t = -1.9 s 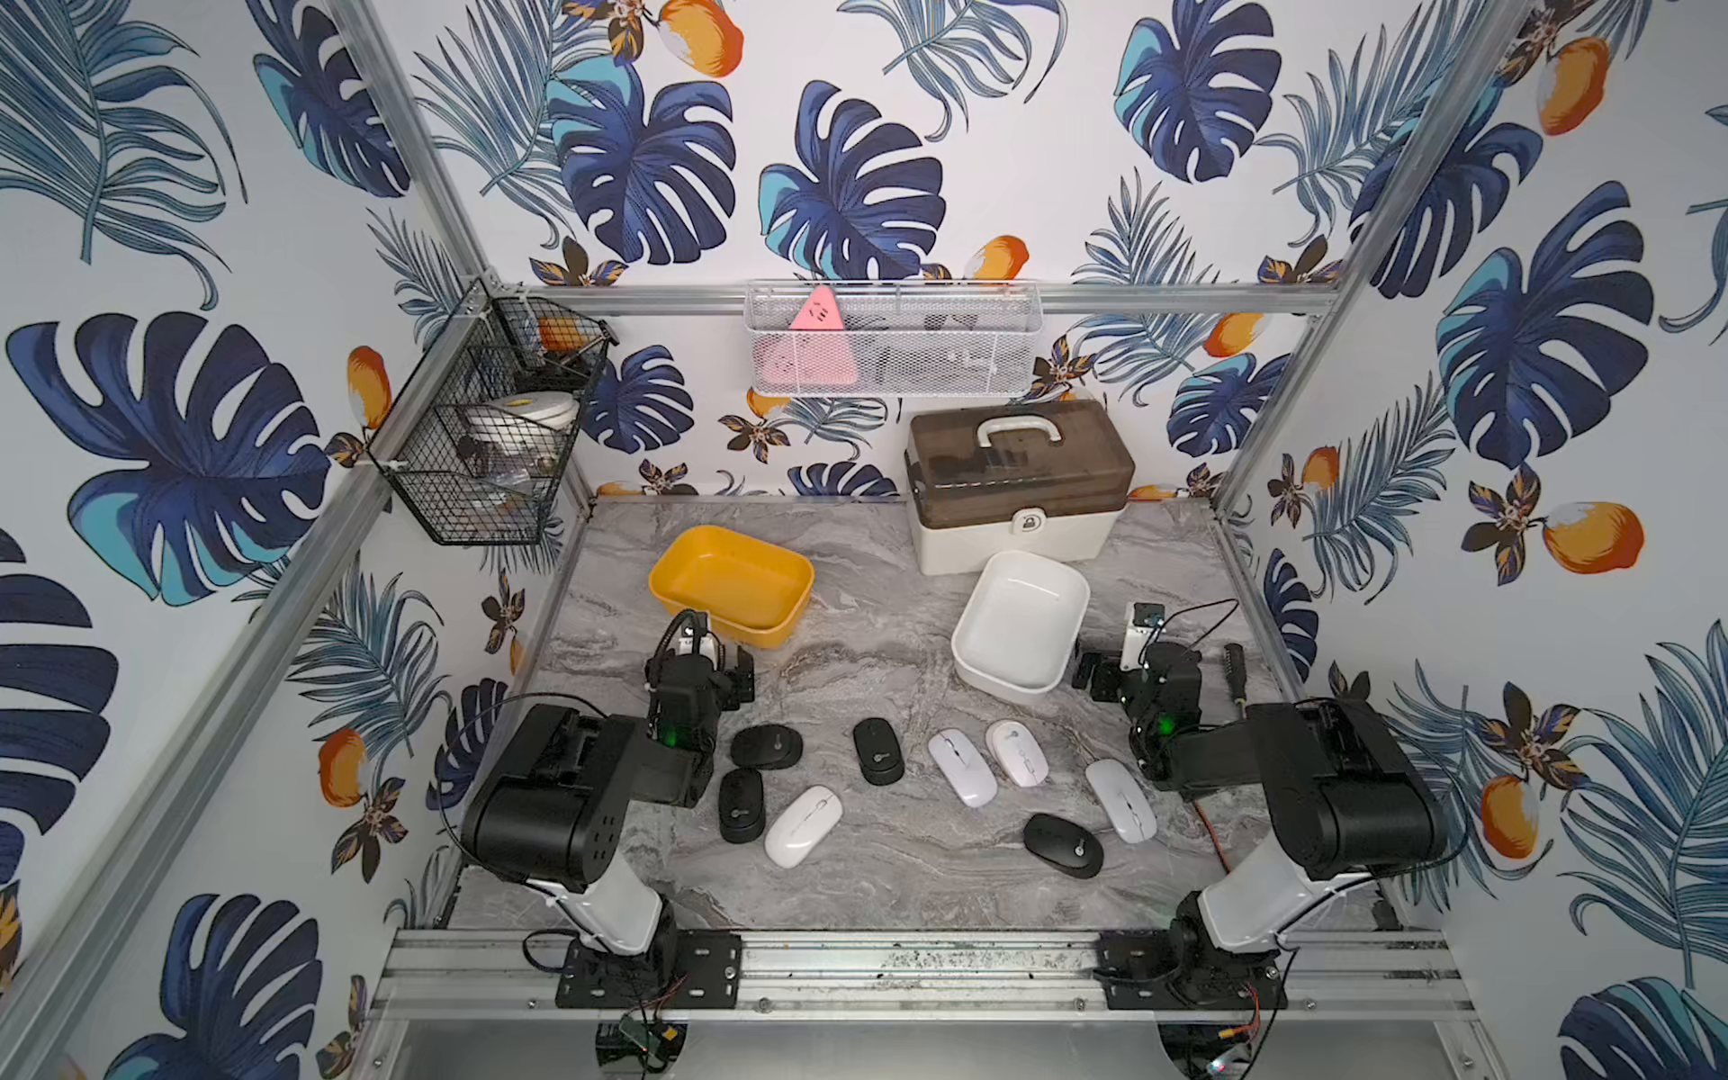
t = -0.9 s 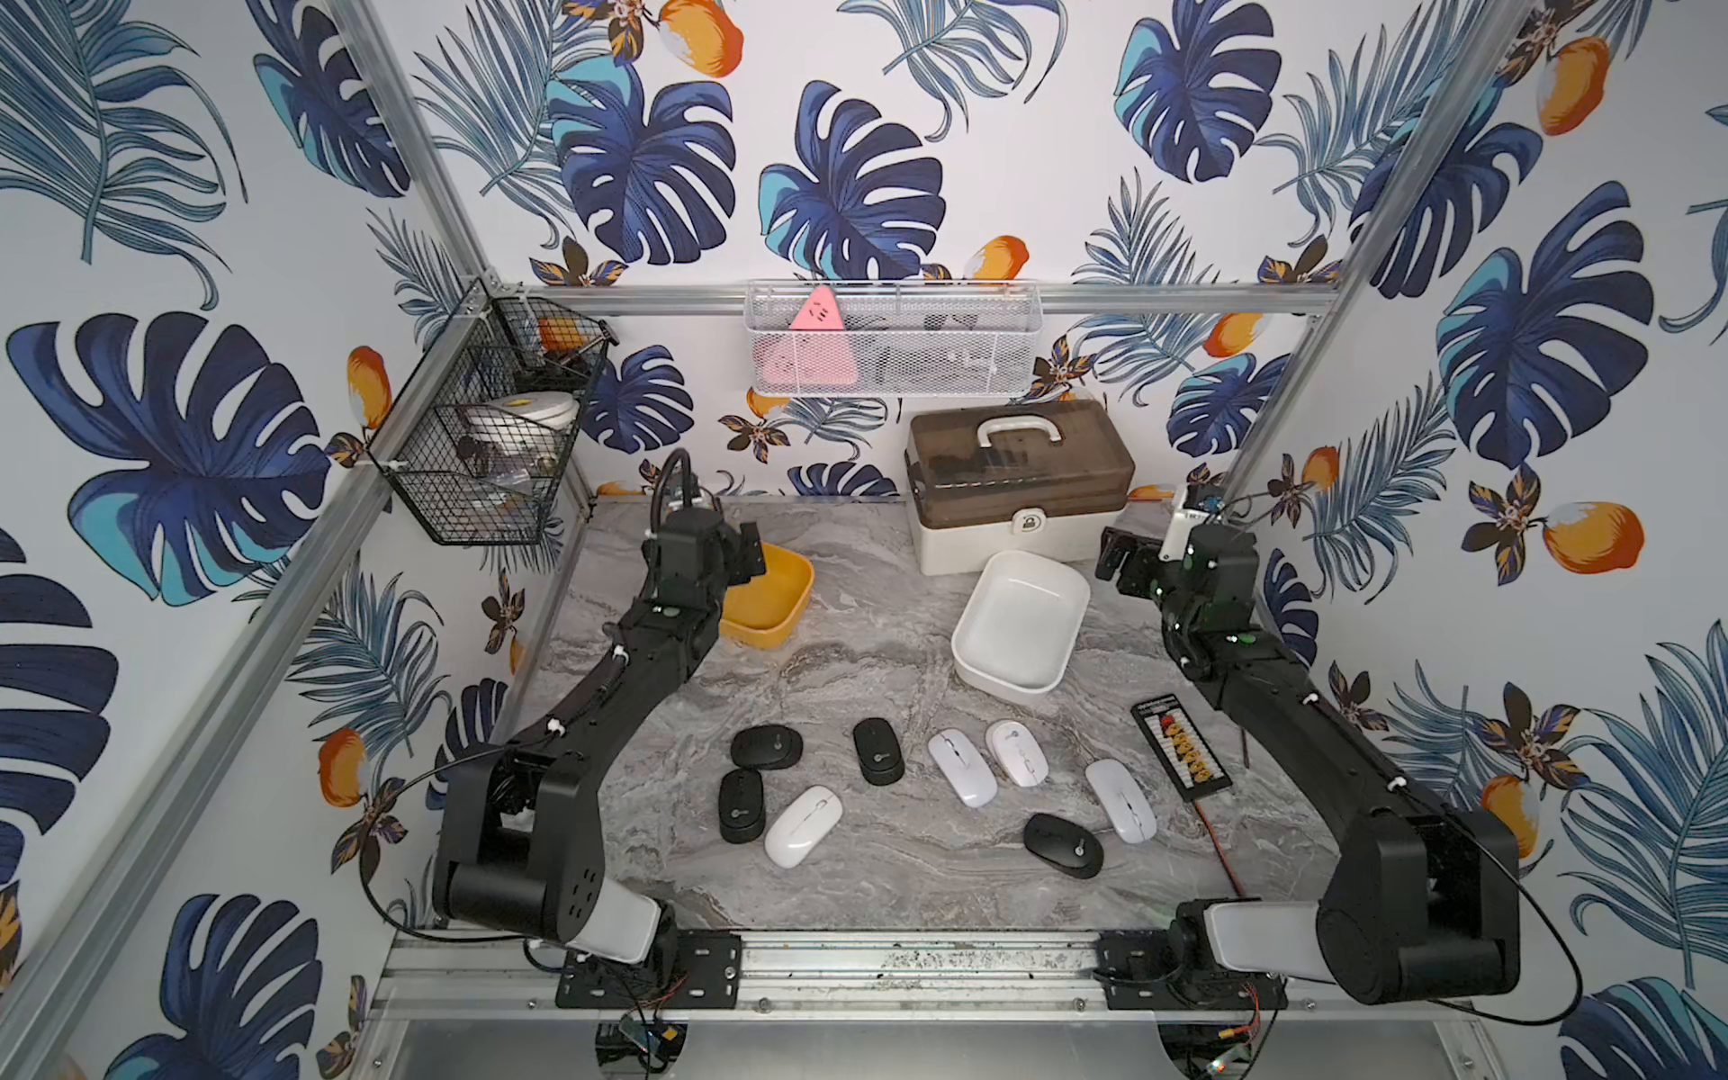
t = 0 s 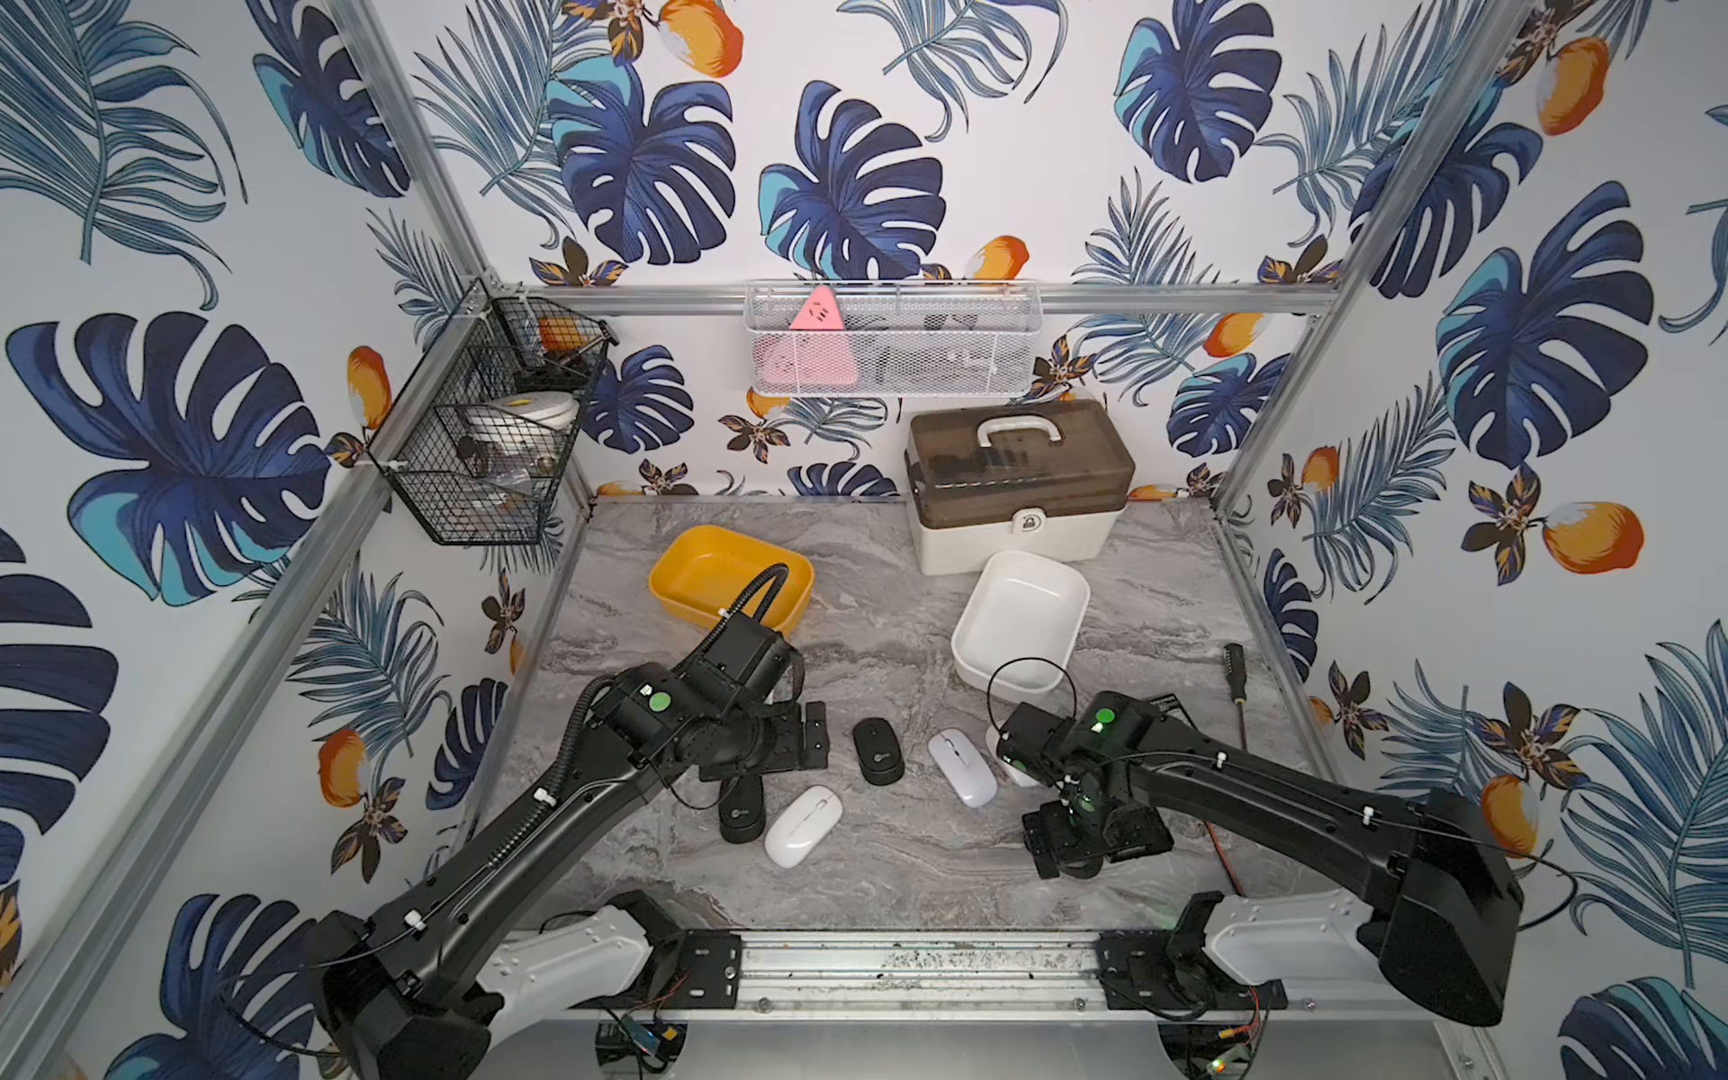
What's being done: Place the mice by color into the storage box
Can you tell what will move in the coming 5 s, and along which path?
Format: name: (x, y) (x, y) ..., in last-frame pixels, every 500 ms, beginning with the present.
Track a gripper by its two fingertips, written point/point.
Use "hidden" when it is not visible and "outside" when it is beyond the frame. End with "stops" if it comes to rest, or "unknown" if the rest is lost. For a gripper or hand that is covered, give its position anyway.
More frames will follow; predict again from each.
black mouse: (1061, 842) (1061, 842) (1062, 843) (1063, 844) (1043, 845) (1022, 845) (1013, 831) (1009, 744) (1004, 667) (987, 649) (977, 653)
robot's left gripper: (752, 753)/(828, 745) (746, 728)/(821, 717) (737, 729)/(811, 716) (735, 734)/(810, 723) (734, 735)/(808, 724) (734, 735)/(808, 725) (731, 730)/(805, 721) (729, 723)/(804, 716) (734, 710)/(809, 703) (725, 721)/(801, 714) (731, 726)/(806, 719)
robot's right gripper: (1053, 870)/(1133, 852) (1042, 873)/(1115, 845) (1037, 882)/(1104, 851) (1047, 875)/(1114, 848) (1018, 869)/(1078, 850) (986, 856)/(1047, 845) (991, 848)/(1035, 841) (972, 800)/(1018, 801) (991, 644)/(1029, 665) (966, 649)/(1000, 672) (962, 636)/(1011, 666)

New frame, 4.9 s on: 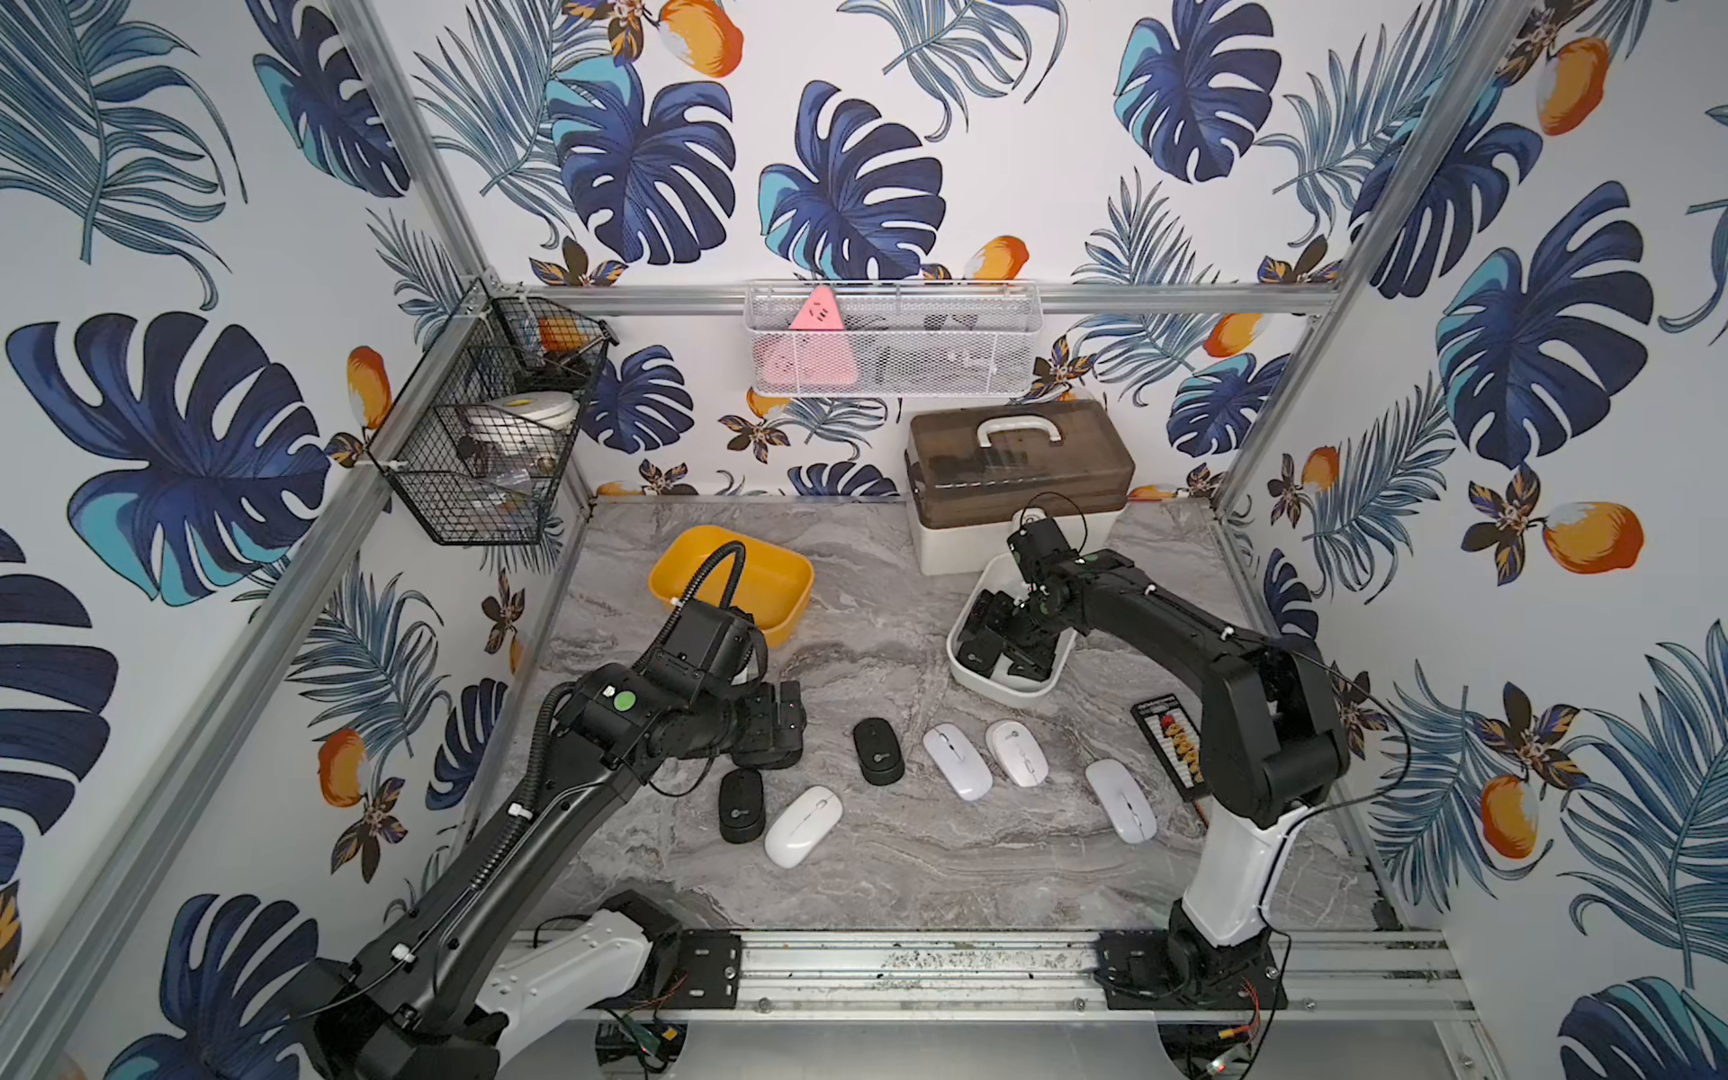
black mouse: (977, 653) (977, 653) (977, 653) (977, 653) hidden hidden (981, 655) (991, 660) (1004, 664) (1018, 669) (1021, 670)
black mouse: (877, 751) (877, 751) (877, 751) (877, 751) (881, 733) (953, 674) (1028, 641) (1039, 671) (1049, 680) (1059, 689) (1061, 691)
white storage box: (1018, 626) (1018, 626) (1018, 626) (1018, 626) (1018, 626) (1018, 626) (1021, 628) (1028, 633) (1037, 641) (1046, 649) (1048, 651)
robot's left gripper: (729, 726)/(805, 719) (741, 728)/(815, 720) (721, 721)/(797, 711) (711, 725)/(787, 714) (707, 724)/(784, 714) (712, 717)/(789, 706) (715, 718)/(792, 708) (716, 717)/(792, 709) (717, 727)/(793, 719) (707, 742)/(782, 729) (698, 795)/(773, 783)
robot's right gripper: (959, 638)/(1006, 670) (897, 746)/(960, 741) (838, 783)/(900, 762) (851, 766)/(907, 751) (854, 763)/(895, 753) (937, 637)/(979, 645) (1002, 631)/(1038, 649) (1022, 668)/(1060, 685) (1029, 683)/(1083, 706) (1025, 664)/(1081, 690) (994, 667)/(1052, 689)

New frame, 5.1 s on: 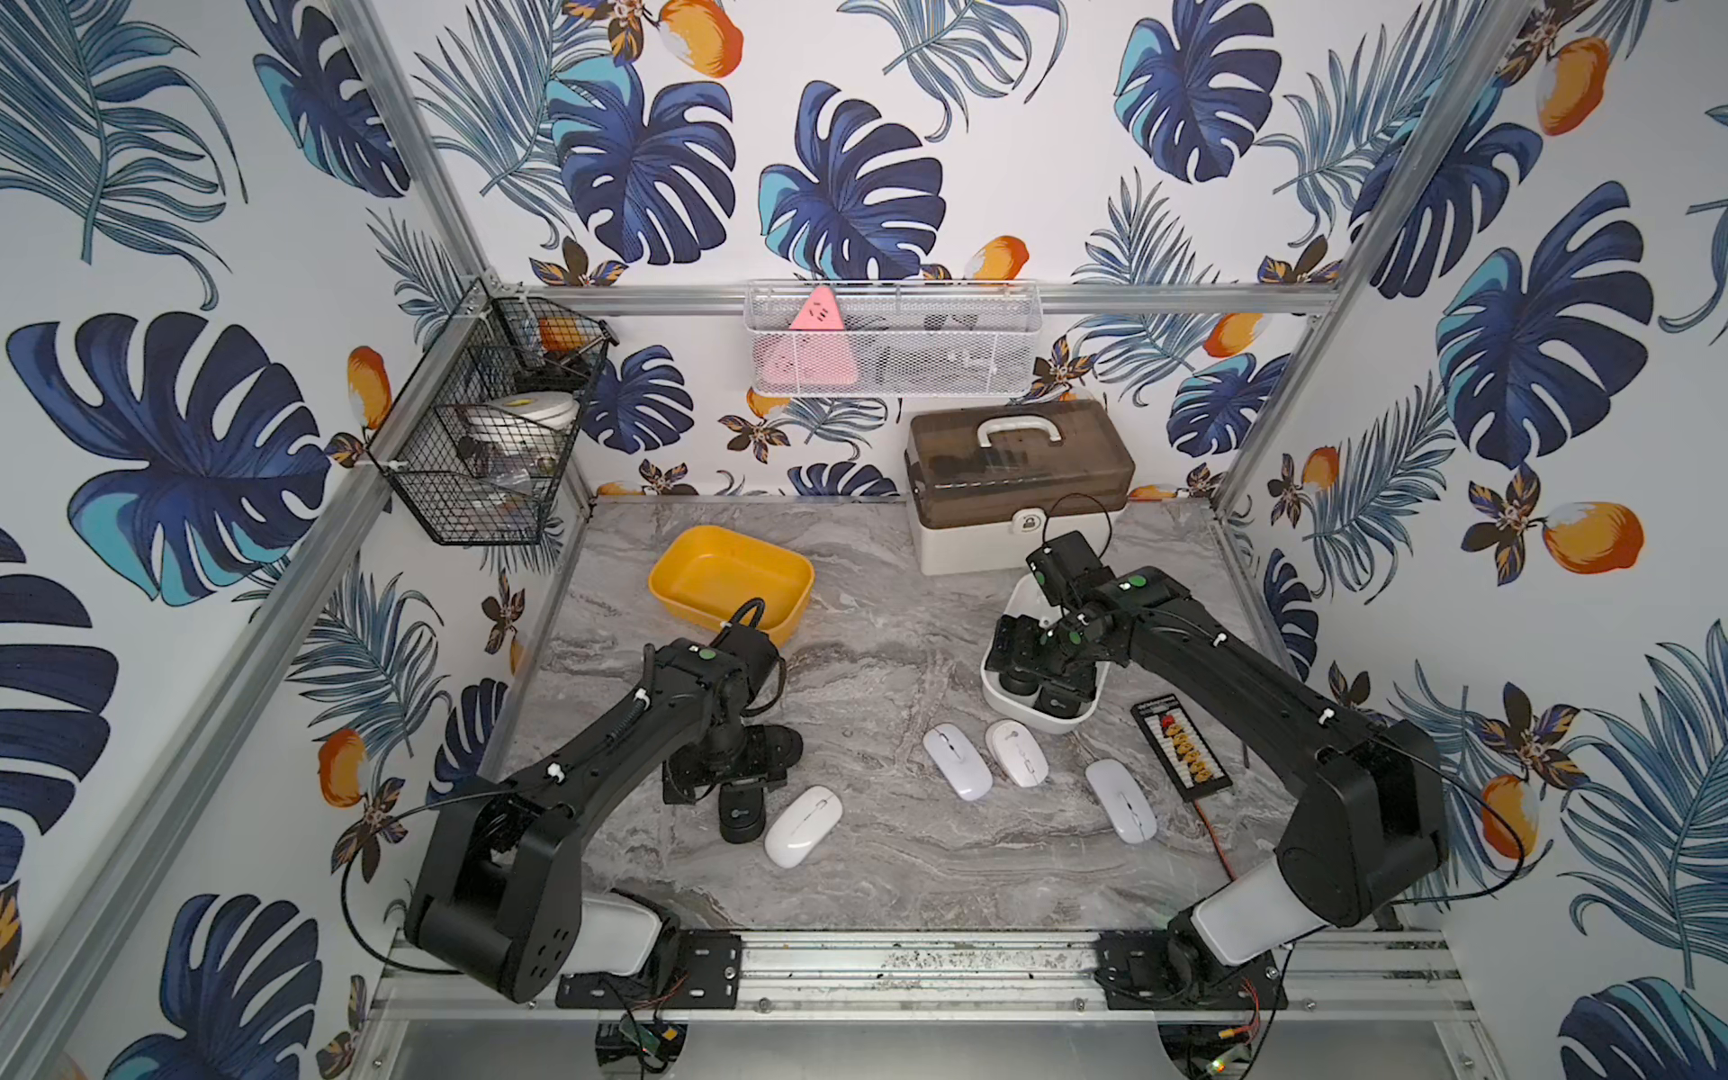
black mouse: (1021, 670) (1021, 670) (1021, 670) (1021, 670) (1021, 670) (1008, 688) (996, 706) stops
black mouse: (1061, 691) (1061, 691) (1061, 691) (1061, 691) (1061, 691) (1051, 704) (1041, 716) (1037, 721) (1037, 721) (1034, 717) (1029, 707)
black mouse: (740, 805) (740, 805) (777, 763) (814, 722) (851, 680) (889, 657) (927, 633) (965, 643) (989, 664) stops
white storage box: (1048, 651) (1048, 651) (1048, 651) (1048, 651) (1048, 651) (1035, 662) (1023, 673) (1018, 679) (1018, 680) (1014, 678) (1004, 672)
robot's left gripper: (696, 799)/(771, 788) (711, 808)/(774, 799) (730, 807)/(774, 799) (733, 768)/(778, 760) (829, 675)/(874, 673) (876, 632)/(919, 628) (906, 613)/(949, 609) (963, 638)/(1006, 641) (979, 656)/(1018, 663) (975, 655)/(1014, 660) (960, 648)/(1006, 653)
robot's right gripper: (987, 665)/(1046, 686) (982, 657)/(1040, 677) (986, 662)/(1045, 680) (991, 660)/(1052, 679) (1030, 660)/(1070, 674) (995, 694)/(1009, 698) (988, 737)/(1002, 738) (1023, 732)/(1048, 736) (1053, 701)/(1105, 721) (1048, 712)/(1099, 732) (1045, 718)/(1097, 736)

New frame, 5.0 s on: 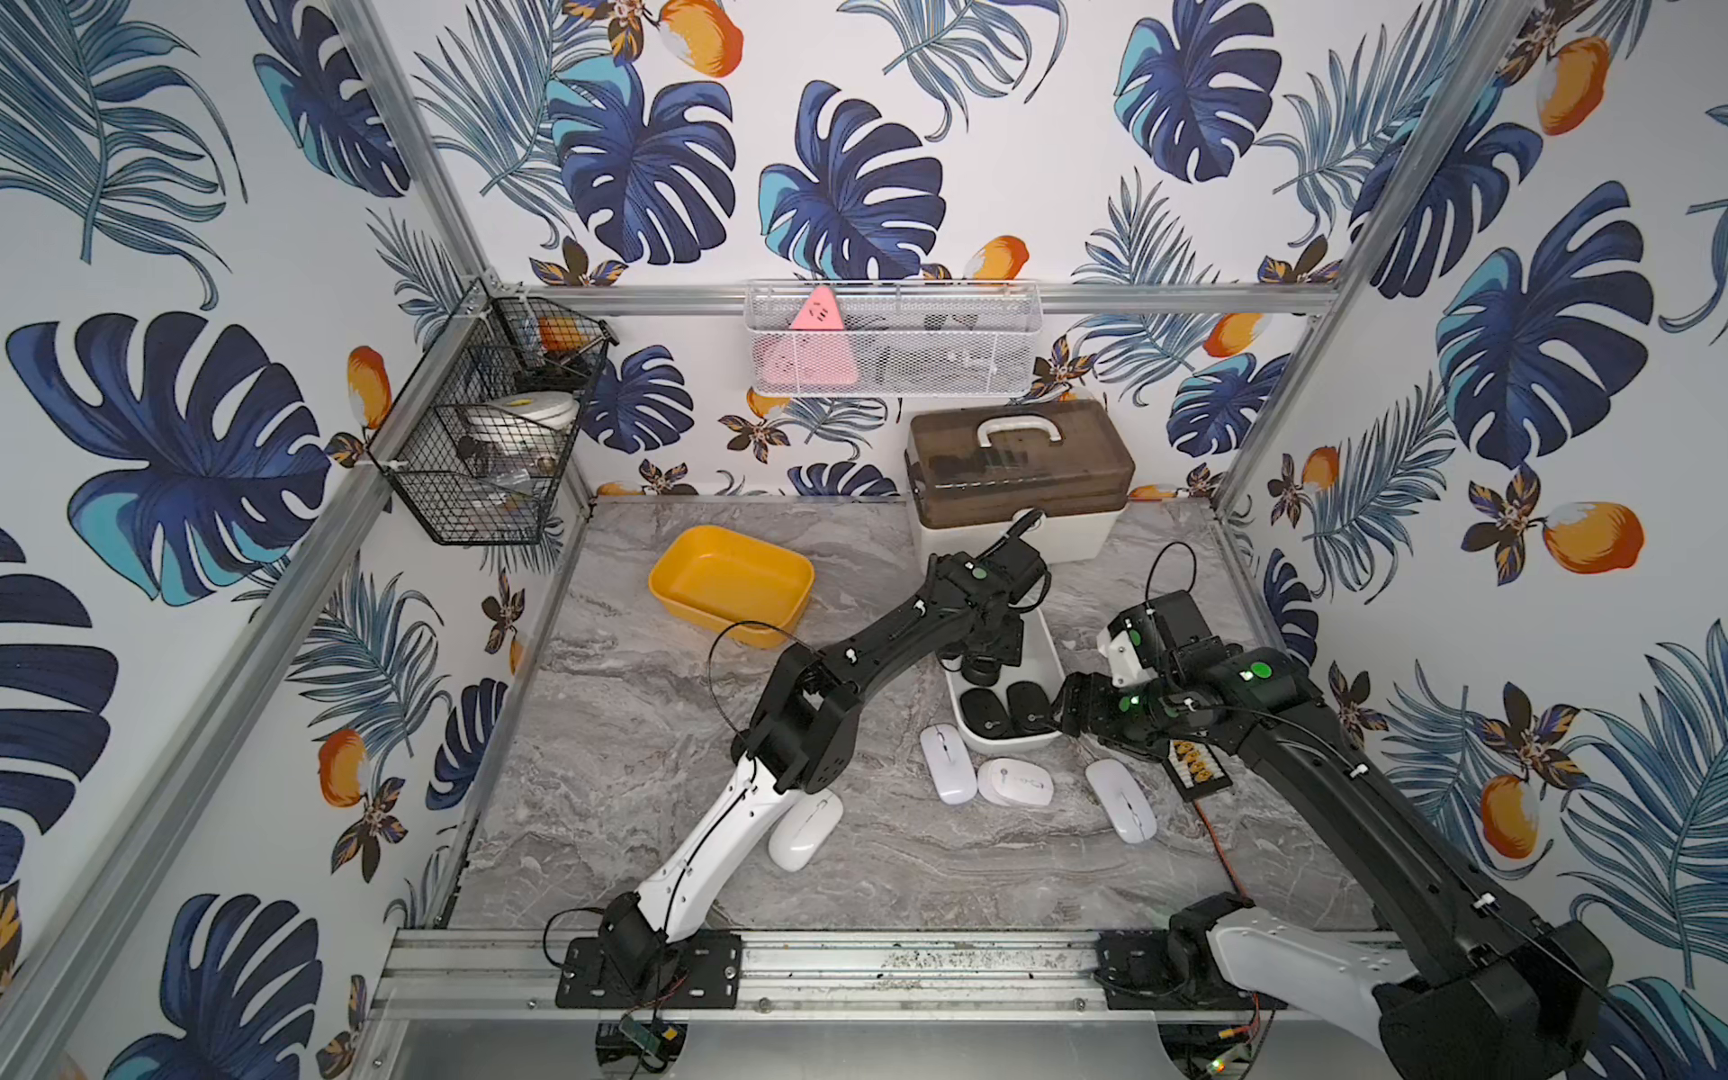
black mouse: (767, 745) (767, 745) (767, 745) (767, 745) (767, 745) (796, 725) (852, 688) (910, 656) (979, 644) (1017, 642) (1012, 648)
robot's left gripper: (960, 648)/(1006, 653) (929, 617)/(992, 617) (732, 690)/(813, 677) (646, 726)/(736, 703) (617, 750)/(708, 722) (608, 763)/(699, 733) (632, 745)/(721, 719) (695, 723)/(779, 704) (724, 726)/(806, 709) stops
robot's right gripper: (1045, 718)/(1097, 736) (1009, 727)/(1061, 743) (822, 769)/(869, 745) (790, 795)/(825, 752) (777, 772)/(804, 723) (745, 779)/(763, 736) (768, 774)/(792, 740) (907, 644)/(946, 638) (1002, 633)/(1041, 634) (999, 647)/(1038, 646) (991, 649)/(1039, 648)

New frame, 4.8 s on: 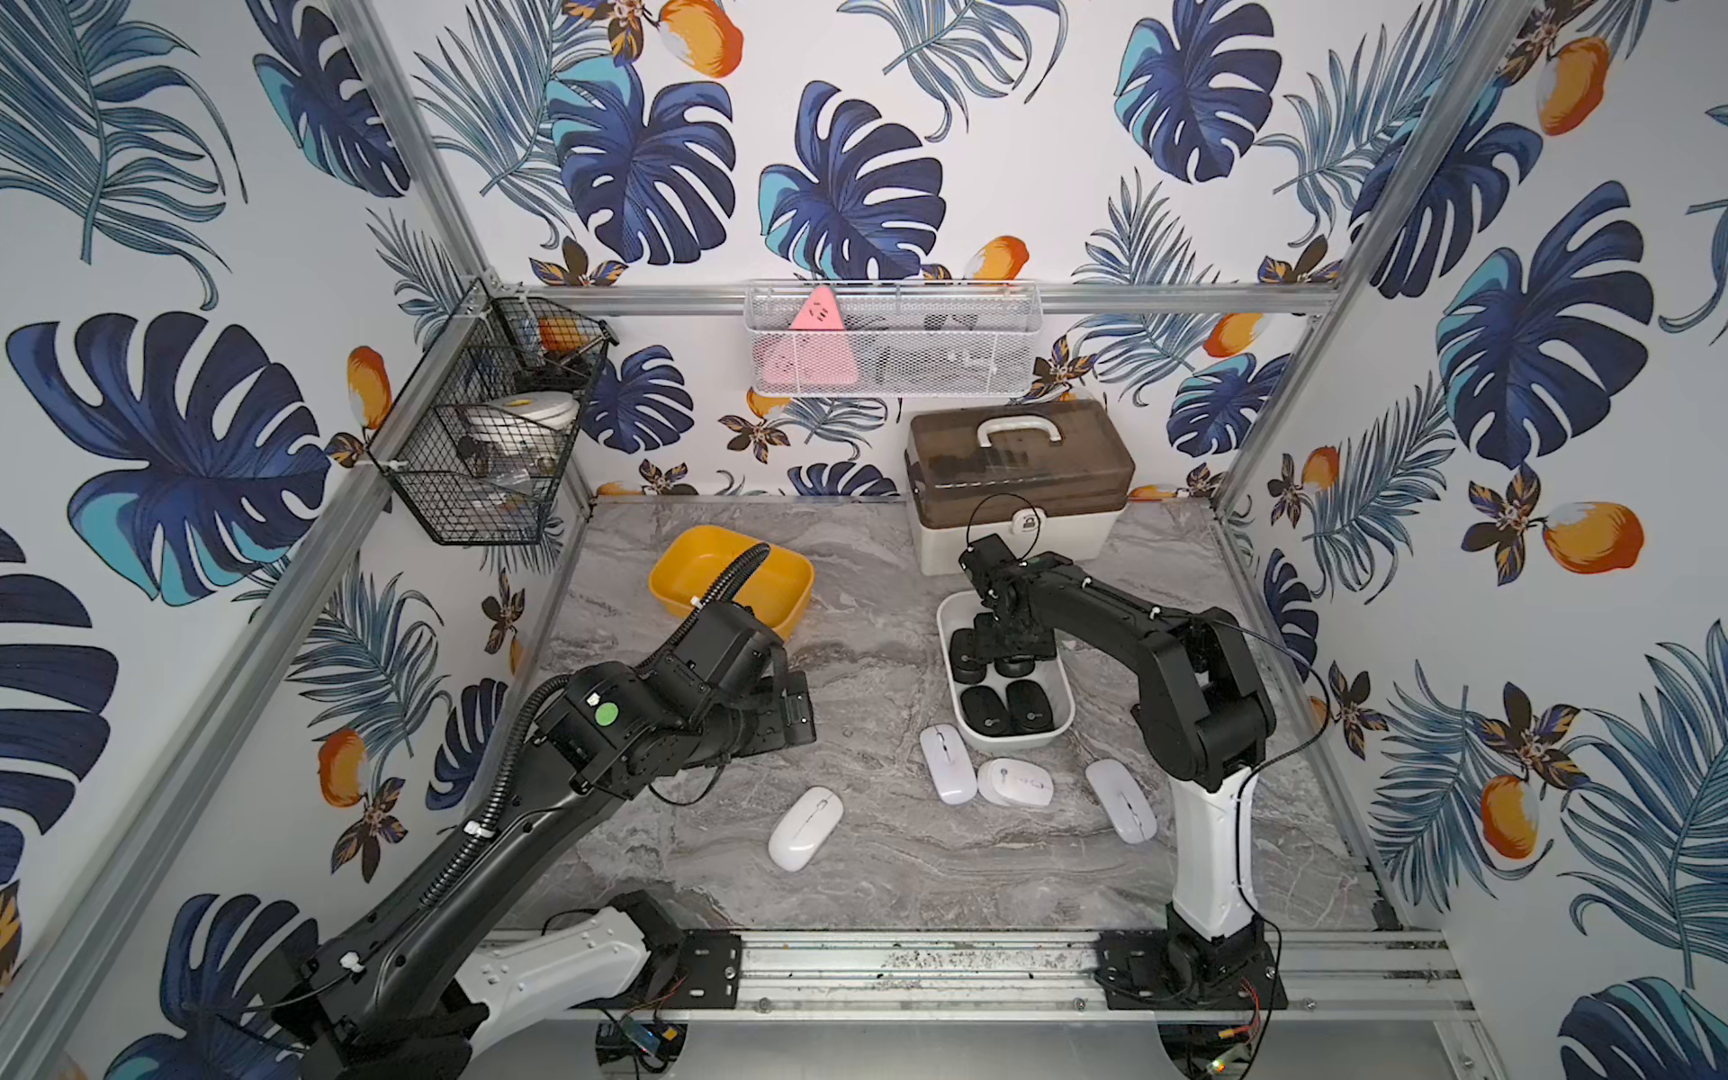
yellow storage box: (732, 586) (732, 586) (732, 586) (749, 590) (797, 628) (824, 687) stops
robot's left gripper: (730, 726)/(811, 710) (737, 717)/(818, 701) (736, 625)/(768, 611) (761, 604)/(786, 595) (813, 669)/(838, 667) (801, 743)/(832, 746) (749, 792)/(823, 803) (767, 834)/(836, 867) (763, 824)/(832, 846) (742, 832)/(812, 842) (763, 840)/(817, 844)
robot's right gripper: (992, 653)/(1035, 651) (986, 636)/(1041, 639) (974, 688)/(1032, 687) (969, 712)/(1021, 704) (970, 713)/(1023, 705) (967, 720)/(1020, 715) (964, 725)/(1017, 724) (959, 721)/(1011, 718) (965, 731)/(1016, 724) stops

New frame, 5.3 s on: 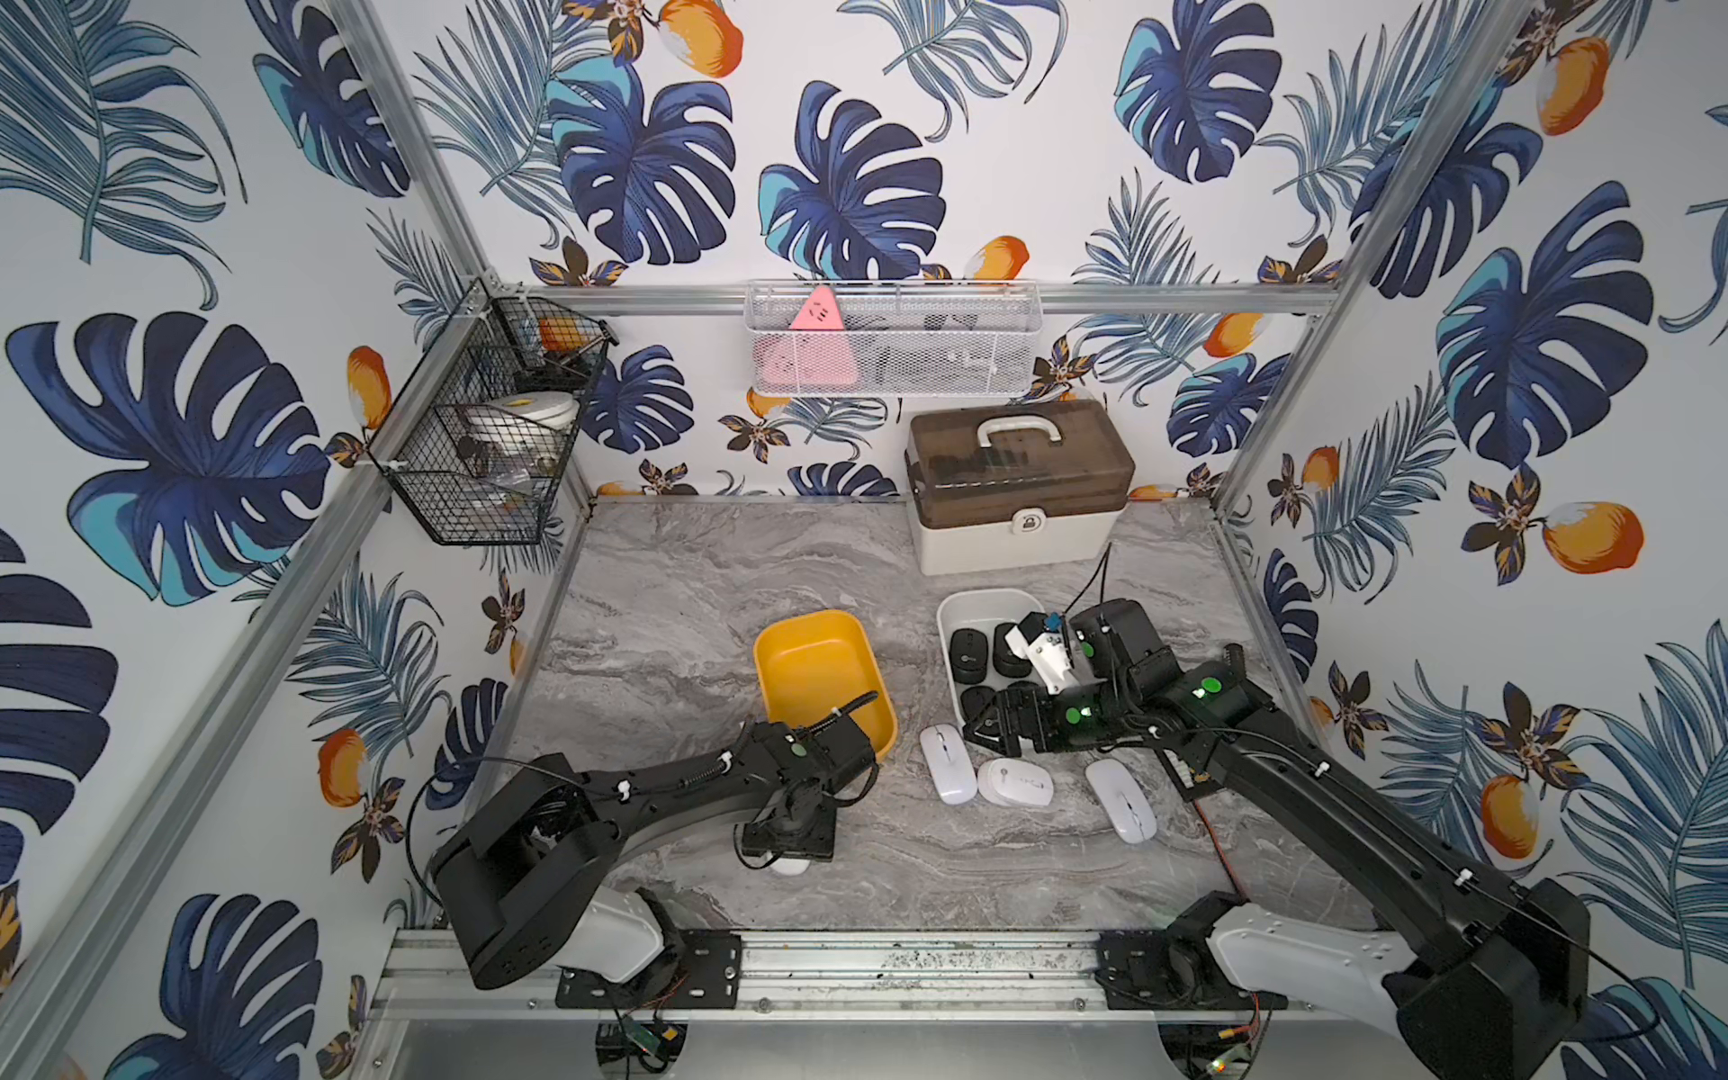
white mouse: (794, 834) (805, 853) hidden (856, 788) (836, 761) (820, 740) (819, 740) hidden (818, 740) stops
robot's left gripper: (770, 845)/(816, 849) (779, 863)/(828, 870) (825, 919)/(878, 936) (835, 797)/(887, 797) (811, 734)/(857, 736) (807, 745)/(849, 747) (795, 750)/(848, 752) (861, 723)/(935, 733) (902, 825)/(973, 880) (891, 818)/(963, 873) (866, 810)/(938, 865)
robot's right gripper: (965, 733)/(1016, 730) (962, 733)/(1013, 730) (954, 722)/(1005, 720) (966, 715)/(1018, 710) (980, 732)/(1034, 727) (990, 750)/(1043, 744) (990, 760)/(1045, 755) (989, 795)/(1051, 794) (1017, 779)/(1087, 801) (1086, 749)/(1154, 788) (1094, 752)/(1157, 790)

